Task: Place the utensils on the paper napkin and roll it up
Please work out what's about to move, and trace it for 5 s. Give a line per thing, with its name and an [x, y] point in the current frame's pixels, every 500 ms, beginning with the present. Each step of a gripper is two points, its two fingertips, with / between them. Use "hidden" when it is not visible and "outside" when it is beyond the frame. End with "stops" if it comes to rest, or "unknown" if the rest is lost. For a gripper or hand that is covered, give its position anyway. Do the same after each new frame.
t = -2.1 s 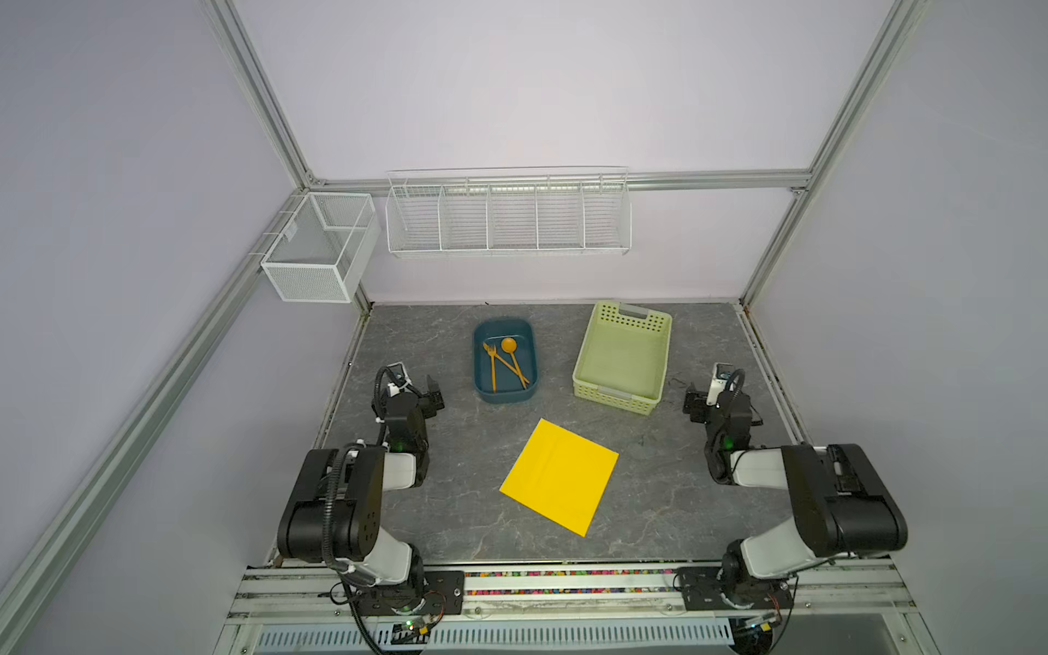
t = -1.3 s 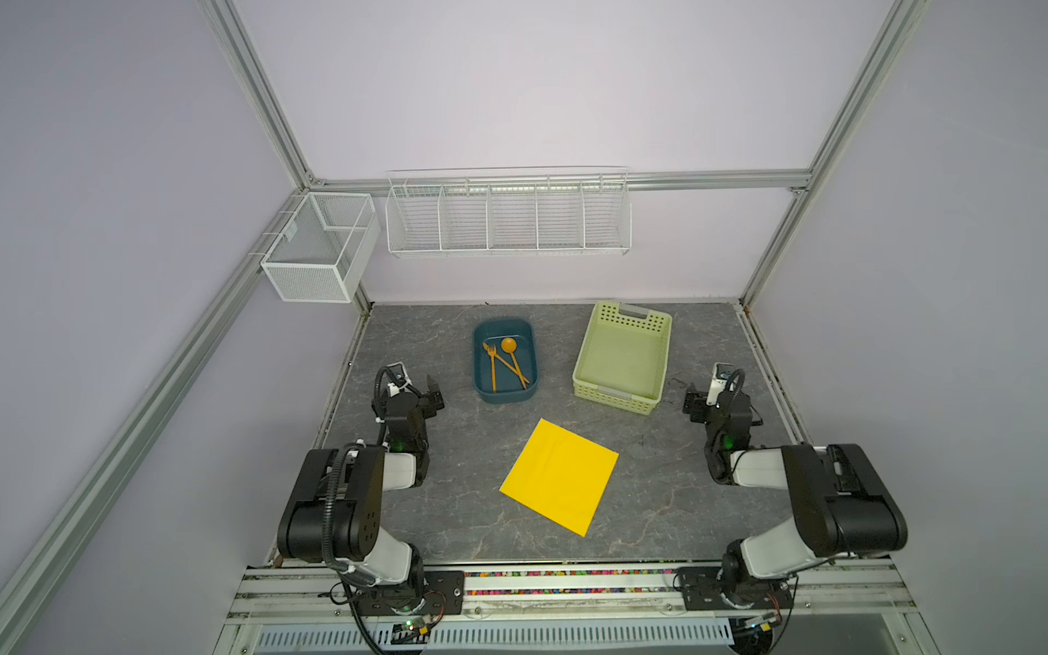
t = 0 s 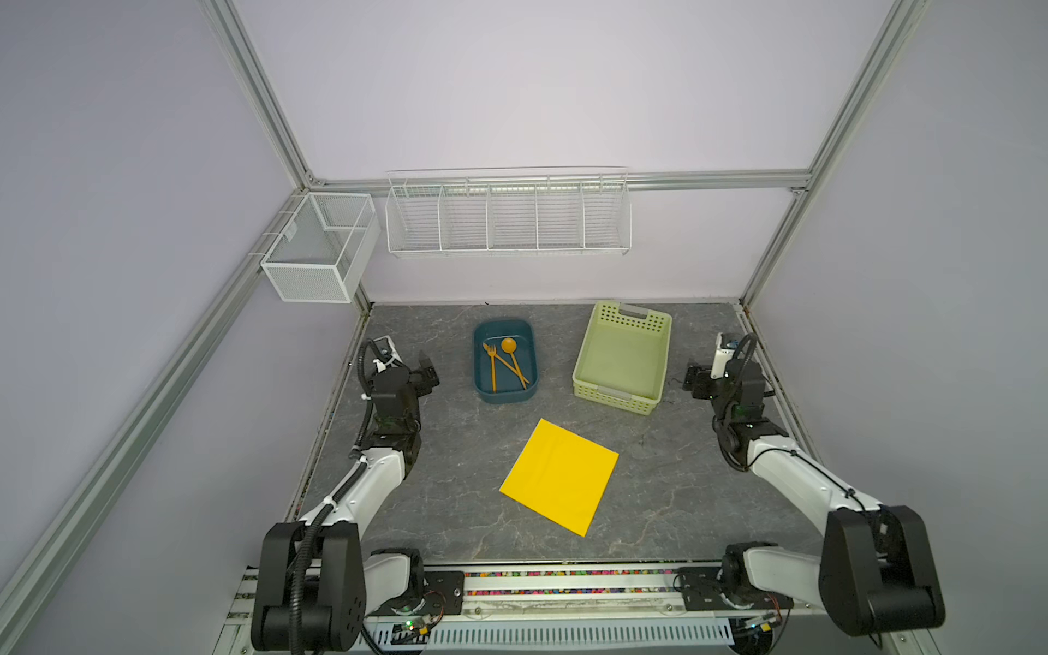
left gripper: [422, 352]/[434, 370] [462, 341]/[468, 360] [489, 337]/[495, 347] [503, 350]/[516, 349] [510, 358]/[524, 356] stops
right gripper: [691, 364]/[684, 382] [630, 362]/[632, 382] [591, 378]/[595, 396] [587, 383]/[591, 401] [588, 384]/[593, 402] [588, 387]/[593, 405] [588, 390]/[593, 408] [588, 390]/[593, 408] [588, 390]/[593, 408] [589, 391]/[594, 409] [594, 397]/[599, 416]

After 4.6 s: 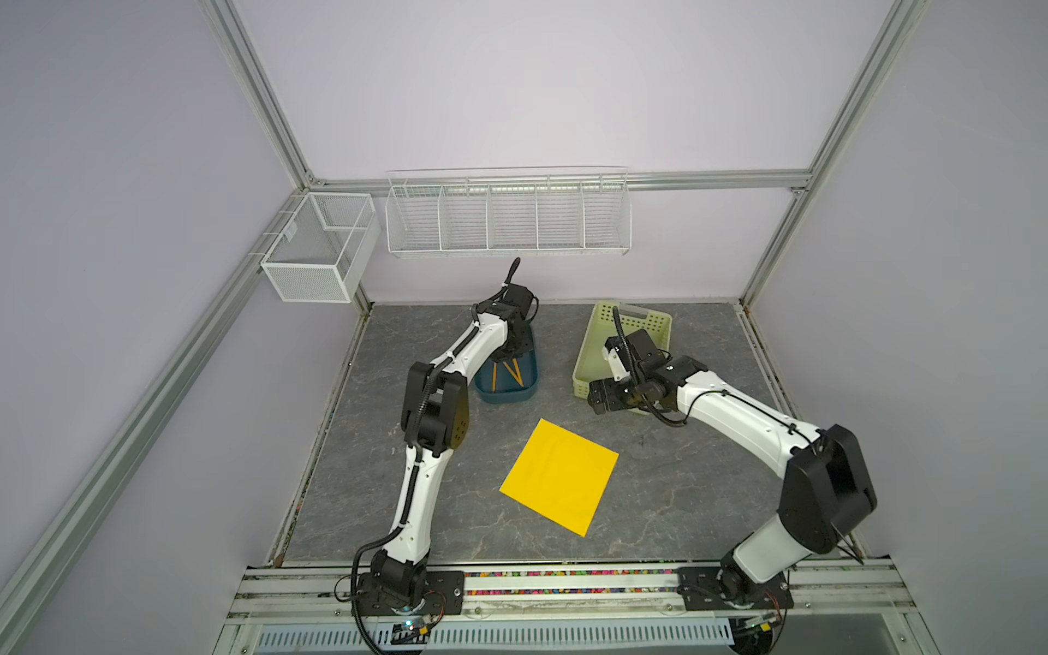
orange plastic spoon: [516, 357] [517, 356] [518, 369] [518, 384] [518, 389] [518, 391] [519, 397] [530, 410] [542, 432] [553, 457] [555, 461]
left gripper: [514, 357]/[519, 357] [514, 357]/[520, 357] [515, 370]/[522, 370] [515, 383]/[521, 383] [514, 388]/[521, 388] [514, 390]/[521, 390] [515, 395]/[522, 395] [526, 409]/[533, 409] [538, 433]/[545, 433] [550, 458]/[557, 458] [552, 463]/[558, 463]
right gripper: [589, 391]/[594, 409] [595, 398]/[600, 418] [597, 418]/[602, 437] [586, 437]/[590, 455] [577, 446]/[581, 464] [573, 454]/[576, 472] [581, 458]/[583, 477] [588, 452]/[590, 472] [604, 447]/[606, 467] [622, 442]/[624, 463] [626, 447]/[627, 468]

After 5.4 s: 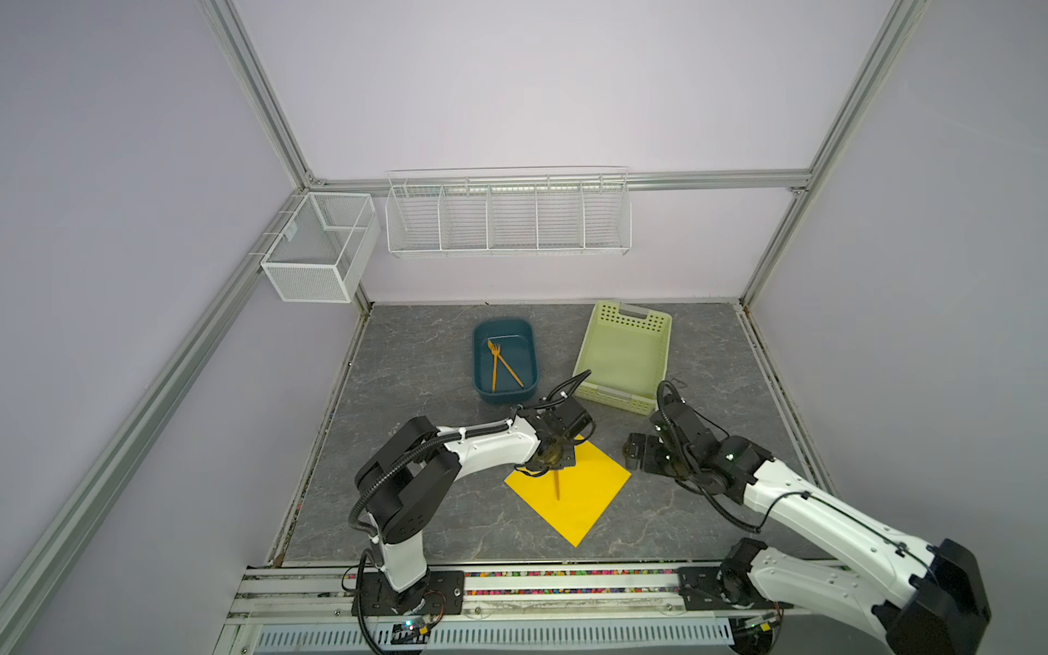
left gripper: [552, 463]/[558, 463] [551, 463]/[558, 463] [550, 462]/[557, 462] [547, 462]/[558, 462] [544, 463]/[560, 463] [548, 442]/[565, 442] [538, 417]/[554, 417] [517, 389]/[533, 389] [497, 361]/[512, 361] [490, 360]/[505, 360] [488, 363]/[503, 363]
right gripper: [626, 447]/[627, 468] [625, 447]/[627, 468] [624, 447]/[627, 468] [624, 447]/[628, 468] [626, 445]/[629, 468] [626, 441]/[630, 464] [625, 432]/[630, 454] [625, 420]/[629, 442] [624, 408]/[627, 430] stops

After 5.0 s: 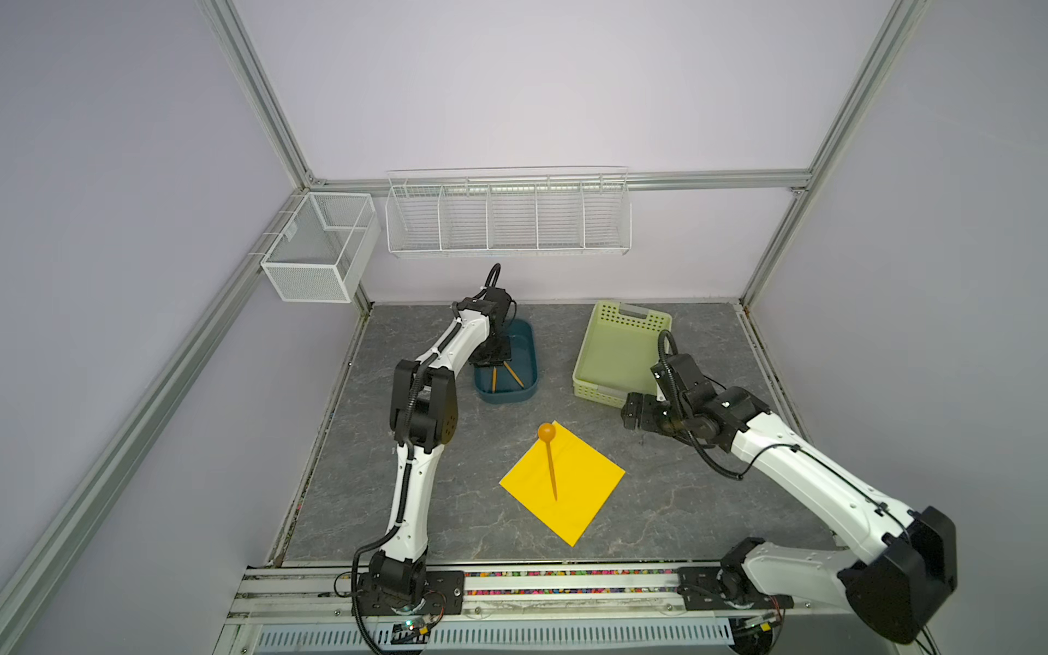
orange plastic fork: [495, 365] [495, 365] [495, 365] [495, 365] [497, 355] [513, 346] [535, 357] [547, 375] [558, 391] stops
left gripper: [488, 364]/[503, 364] [489, 368]/[500, 368] [490, 370]/[499, 370] [491, 368]/[498, 368] [493, 357]/[500, 357] [510, 353]/[514, 356] [531, 369]/[532, 374] [543, 388]/[543, 394] [553, 406]/[553, 413] stops
right gripper: [622, 406]/[626, 427] [623, 404]/[626, 425] [625, 403]/[628, 424] [628, 403]/[631, 423] [629, 402]/[632, 422] [621, 396]/[631, 418] [604, 389]/[619, 410] [582, 387]/[593, 406] [561, 385]/[570, 401] stops

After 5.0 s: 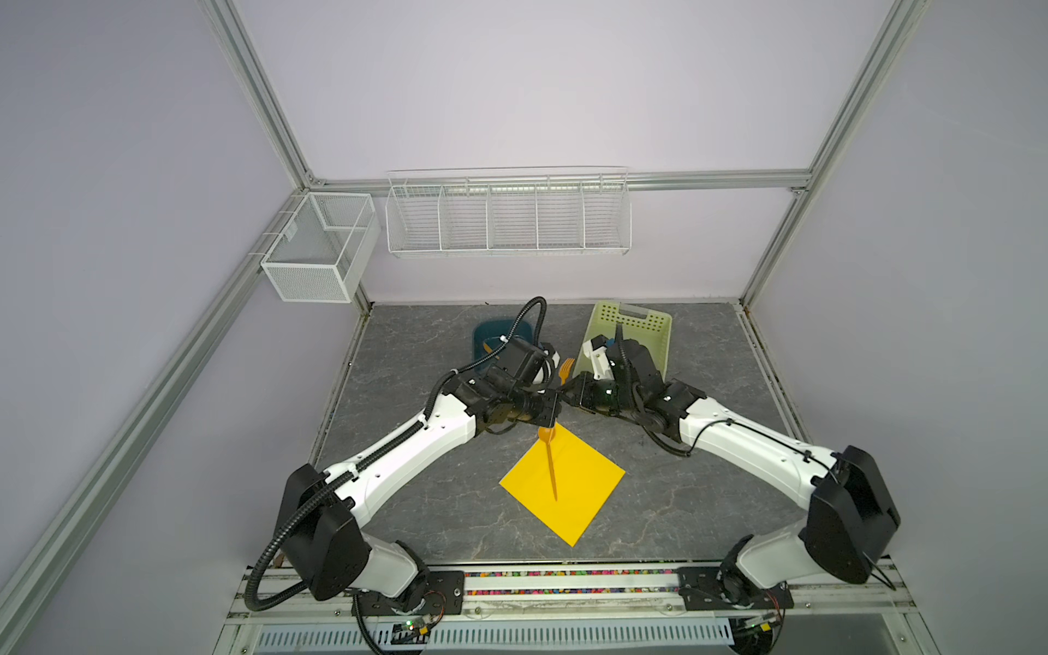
orange plastic fork: [558, 391] [560, 392] [562, 393] [565, 385] [568, 361] [583, 362] [586, 378] stops
left gripper: [553, 406]/[553, 413] [555, 410]/[555, 417] [557, 416]/[557, 423] [561, 413]/[561, 419] [568, 393]/[568, 399] [594, 393]/[594, 398] [599, 411]/[599, 416] [600, 413]/[600, 419] [600, 412]/[602, 418] [600, 409]/[602, 418] [594, 398]/[601, 421]
right gripper: [560, 390]/[563, 398] [560, 391]/[563, 397] [561, 391]/[565, 399] [571, 386]/[582, 406] [606, 375]/[625, 410] [639, 368]/[622, 404] [613, 373]/[610, 407] [602, 377]/[602, 403] [596, 382]/[596, 396] [591, 387]/[591, 392] [589, 388]/[589, 393]

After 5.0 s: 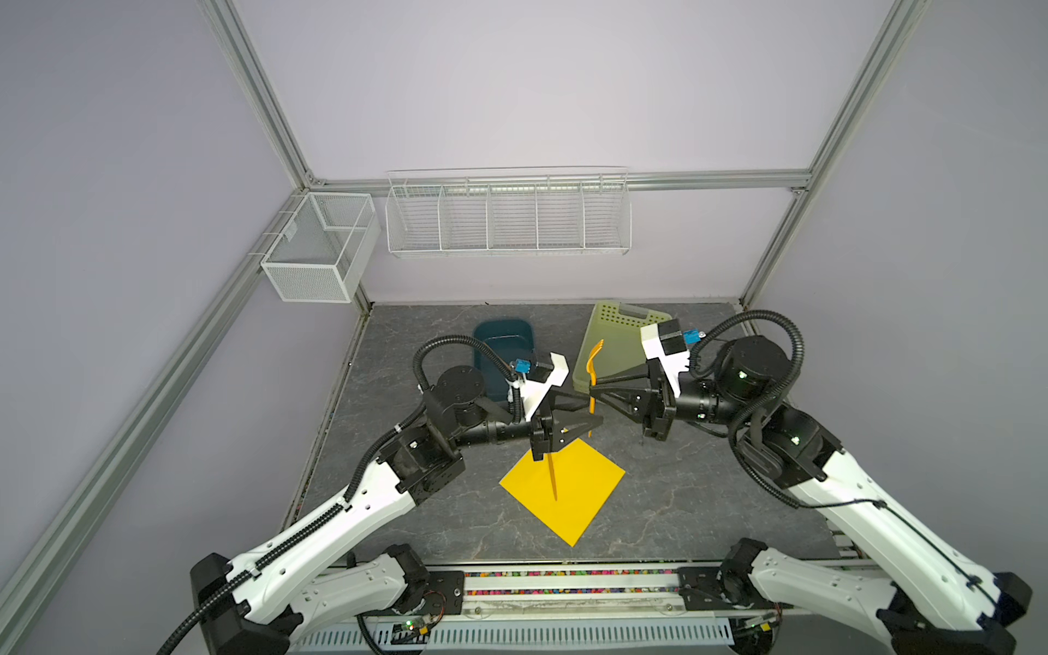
orange plastic fork: [593, 375] [592, 395] [582, 422] [568, 443] [566, 452] [565, 454] stops
left gripper: [594, 398]/[601, 421] [560, 387]/[569, 406] [515, 366]/[520, 384] [495, 378]/[497, 394] [487, 377]/[489, 394] stops
right gripper: [589, 388]/[589, 393] [589, 395]/[590, 400] [579, 419]/[581, 423] [564, 441]/[570, 442] [563, 447]/[569, 447] stops

